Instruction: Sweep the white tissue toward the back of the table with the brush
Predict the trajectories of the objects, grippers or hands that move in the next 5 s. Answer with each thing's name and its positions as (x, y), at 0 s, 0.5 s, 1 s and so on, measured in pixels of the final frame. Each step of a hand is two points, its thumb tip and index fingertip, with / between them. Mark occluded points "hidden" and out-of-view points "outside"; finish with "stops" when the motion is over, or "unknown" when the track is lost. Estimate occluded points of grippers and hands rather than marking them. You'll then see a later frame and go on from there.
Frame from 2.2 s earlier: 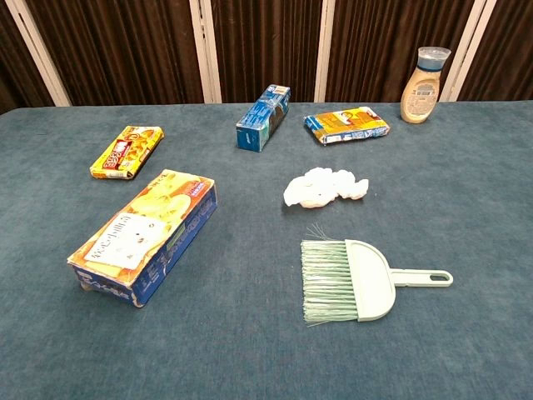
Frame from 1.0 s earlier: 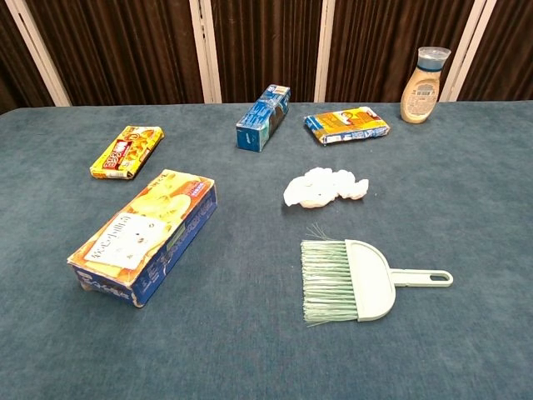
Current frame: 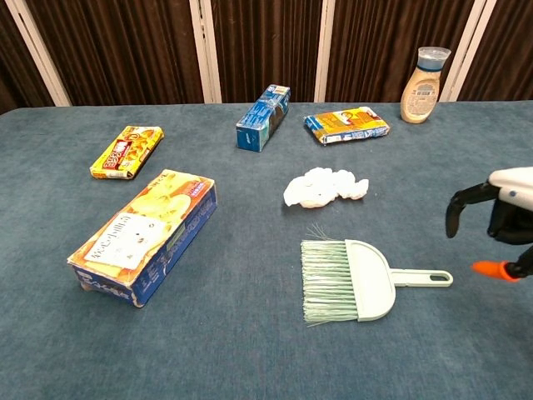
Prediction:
pale green hand brush: (363, 280) (363, 280) (363, 280) (363, 280) (368, 272) (372, 235) (364, 195) (340, 189) (352, 179) (402, 137) (384, 126)
large crumpled white tissue: (310, 193) (310, 193) (310, 193) (310, 193) (310, 193) (310, 193) (310, 193) (310, 193) hidden (321, 189) (323, 191)
small white tissue wad: (342, 180) (342, 180) (342, 180) (342, 180) (342, 180) hidden hidden hidden hidden (359, 164) (381, 157)
oblong white tissue wad: (355, 189) (355, 189) (355, 189) (355, 189) (355, 189) hidden hidden hidden (355, 189) hidden (414, 175)
robot hand: (472, 267)/(451, 237) (432, 288)/(414, 259) (416, 292)/(402, 266) (417, 291)/(406, 267) (420, 282)/(415, 260) (426, 236)/(421, 217) (418, 187)/(413, 170) (391, 176)/(385, 161) (401, 163)/(394, 149) (452, 115)/(444, 100) (436, 95)/(428, 81)

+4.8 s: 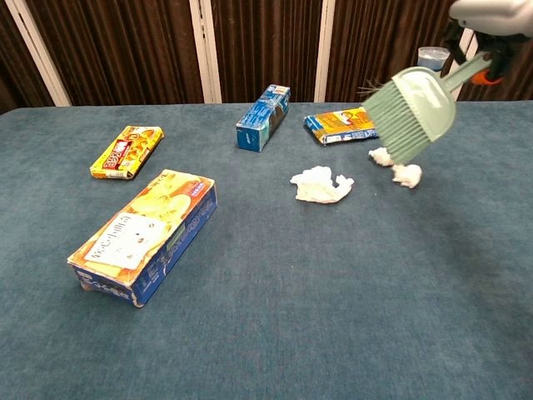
pale green hand brush: (420, 109) (331, 152) (313, 187) (372, 148) (435, 104) (429, 106) (387, 133) (381, 148) (436, 100) (460, 67) (457, 106)
large crumpled white tissue: (323, 191) (323, 191) (323, 191) hidden (411, 151) (410, 151) (410, 151) (410, 151) (426, 152) stops
medium crumpled white tissue: (312, 177) (312, 177) hidden (327, 162) (345, 159) (352, 157) (352, 157) hidden (357, 160) (361, 162) (361, 162)
oblong white tissue wad: (407, 175) (424, 175) (421, 174) (421, 174) (421, 174) (421, 173) (421, 173) (421, 173) (416, 171) stops
robot hand: (471, 78)/(464, 64) (383, 121)/(373, 106) (359, 156)/(349, 142) (419, 122)/(411, 109) (487, 70)/(480, 56) (483, 69)/(473, 54) (433, 96)/(423, 83) (420, 107)/(408, 98) (489, 66)/(477, 57) (528, 36)/(516, 23) (517, 81)/(513, 66)

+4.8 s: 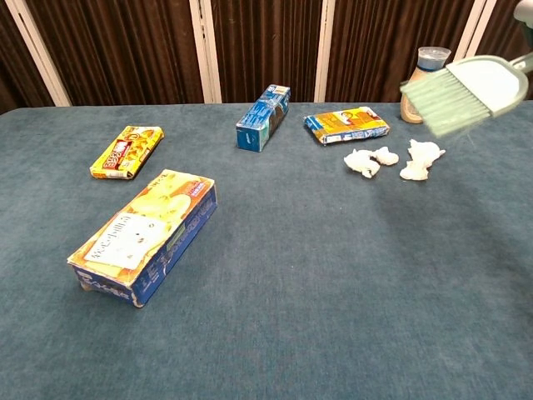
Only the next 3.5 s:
pale green hand brush: (475, 92) (431, 127) (389, 147) (379, 153) (451, 109) (467, 105) (472, 130) (501, 201)
medium crumpled white tissue: (361, 162) (361, 162) hidden hidden (376, 143) stops
robot hand: (531, 68)/(531, 52) (492, 100)/(484, 88) (442, 120)/(430, 110) (425, 128)/(414, 120) (499, 84)/(490, 74) (524, 85)/(516, 72) (530, 96)/(522, 81) outside

